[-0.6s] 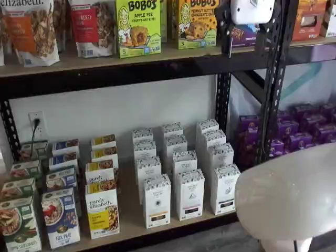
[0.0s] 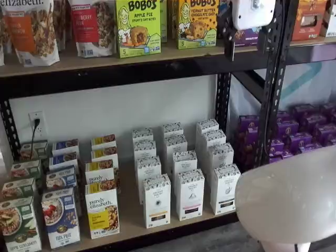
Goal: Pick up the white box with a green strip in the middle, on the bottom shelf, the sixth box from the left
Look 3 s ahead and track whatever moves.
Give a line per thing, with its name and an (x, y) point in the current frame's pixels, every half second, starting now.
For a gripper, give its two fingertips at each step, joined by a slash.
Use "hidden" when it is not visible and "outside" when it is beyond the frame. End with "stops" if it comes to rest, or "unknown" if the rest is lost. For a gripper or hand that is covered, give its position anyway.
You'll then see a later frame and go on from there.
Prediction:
robot gripper: (232, 60)/(262, 57) (223, 87)/(253, 83) (217, 112)/(246, 109) (211, 152)/(236, 149) (209, 163)/(235, 159) (211, 169)/(235, 165) (212, 173)/(235, 169)

